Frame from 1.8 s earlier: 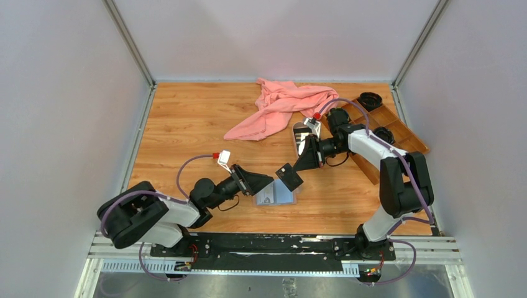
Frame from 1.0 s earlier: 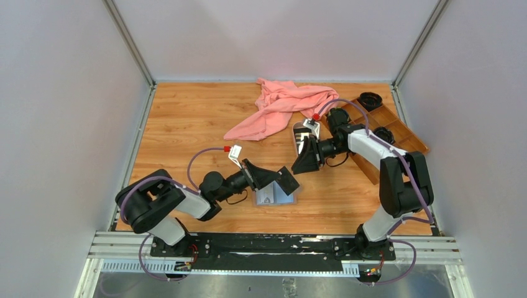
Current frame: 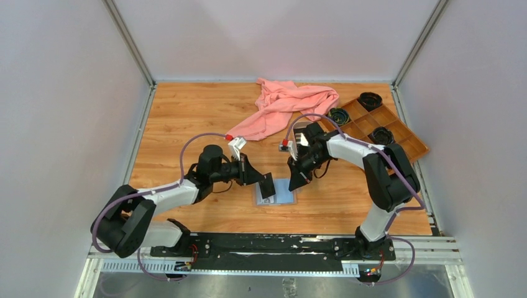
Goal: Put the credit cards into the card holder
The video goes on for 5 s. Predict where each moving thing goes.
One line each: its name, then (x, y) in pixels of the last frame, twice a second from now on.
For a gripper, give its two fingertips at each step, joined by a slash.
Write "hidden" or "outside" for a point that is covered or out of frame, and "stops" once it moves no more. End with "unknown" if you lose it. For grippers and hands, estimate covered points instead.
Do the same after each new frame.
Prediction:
black credit card: (267, 185) (267, 188) (267, 190) (268, 191) (269, 192) (272, 193) (275, 192) (279, 191) (276, 189) stops
robot's left gripper: (265, 178)/(265, 178) (264, 181)/(264, 181) (266, 182)/(266, 182) (265, 182)/(265, 182) (264, 184)/(264, 184) (268, 184)/(268, 184) (272, 184)/(272, 184) (276, 183)/(277, 183) (272, 180)/(277, 178) (266, 176)/(273, 175) (262, 169)/(266, 169)

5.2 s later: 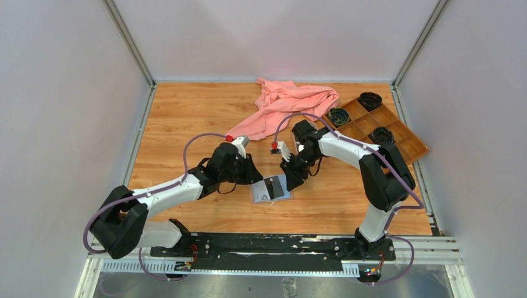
robot's left gripper: (261, 178)/(263, 178) (262, 186)/(266, 186) (263, 190)/(269, 189) (268, 188)/(275, 187) (271, 186)/(278, 185) (274, 185)/(281, 184) (279, 183)/(285, 182) (278, 177)/(284, 177) (274, 184)/(279, 184) stops

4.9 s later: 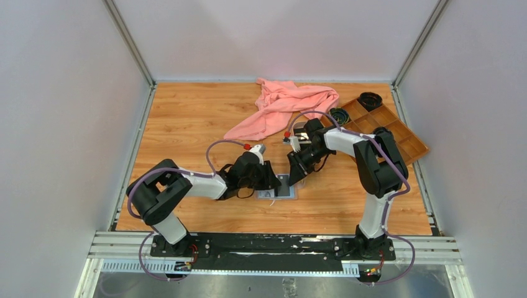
robot's left gripper: (275, 183)/(281, 183) (281, 184)/(286, 183) (279, 183)/(285, 183) (274, 179)/(280, 180) (257, 169)/(273, 174) (261, 180)/(280, 185) (274, 177)/(292, 184) (283, 182)/(299, 189) (282, 184)/(297, 191) stops
robot's right gripper: (289, 184)/(291, 183) (289, 184)/(291, 183) (293, 179)/(295, 177) (294, 179)/(296, 178) (297, 171)/(299, 167) (301, 171)/(302, 168) (304, 170)/(305, 167) stops

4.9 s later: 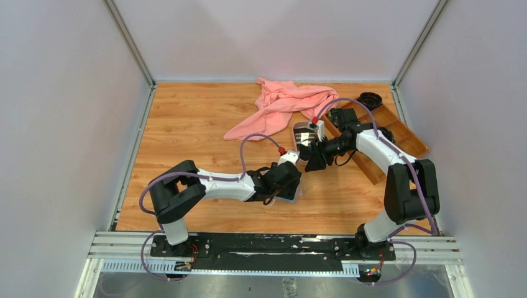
robot's left gripper: (281, 184)/(295, 190) (281, 184)/(295, 189) (280, 185)/(293, 188) (278, 185)/(288, 187) (282, 182)/(283, 183) stops
robot's right gripper: (305, 170)/(307, 167) (304, 171)/(306, 168) (299, 179)/(301, 178) (296, 183)/(298, 182) (296, 183)/(298, 182) (296, 184)/(298, 183) (297, 186)/(299, 184) (296, 187)/(298, 186) stops

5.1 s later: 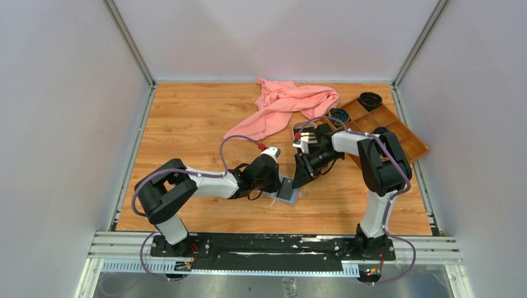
black credit card: (286, 189) (286, 189) (285, 190) (281, 190) (279, 189) (280, 187) (279, 186) (276, 186) (271, 187) (268, 191) (264, 193)
robot's left gripper: (281, 185)/(281, 185) (281, 186)/(282, 186) (277, 189)/(282, 189) (273, 190)/(275, 190) (271, 190)/(274, 190) (262, 188)/(268, 188) (247, 188)/(259, 189) (245, 189)/(257, 190) (245, 188)/(256, 189) (246, 188)/(256, 189) (246, 179)/(261, 183)
robot's right gripper: (292, 187)/(296, 187) (291, 183)/(295, 184) (288, 181)/(291, 182) (283, 186)/(285, 187) (283, 188)/(283, 188) (283, 183)/(283, 183) (280, 182)/(280, 182) (273, 186)/(276, 184) (266, 195)/(271, 191) (267, 196)/(270, 192) (289, 165)/(290, 155)

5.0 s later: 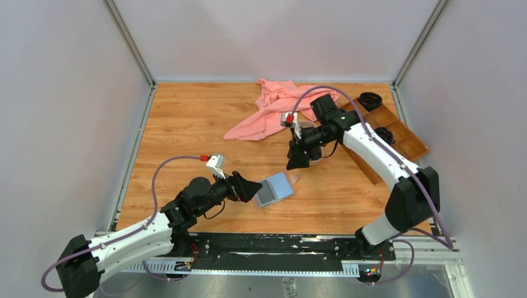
black credit card: hidden hidden (311, 151) (311, 151) (311, 151) (311, 151) (310, 151) (310, 150) (310, 148) (310, 144) (311, 139)
robot's left gripper: (246, 179)/(261, 183) (247, 172)/(265, 181) (239, 161)/(259, 173) stops
robot's right gripper: (287, 168)/(288, 158) (310, 156)/(306, 141) (308, 149)/(304, 138) (309, 153)/(305, 143) (308, 154)/(305, 144) (306, 154)/(304, 145) (305, 148)/(304, 146) (305, 146)/(305, 145) (305, 144)/(305, 144) (306, 140)/(306, 140) (308, 133)/(308, 133)

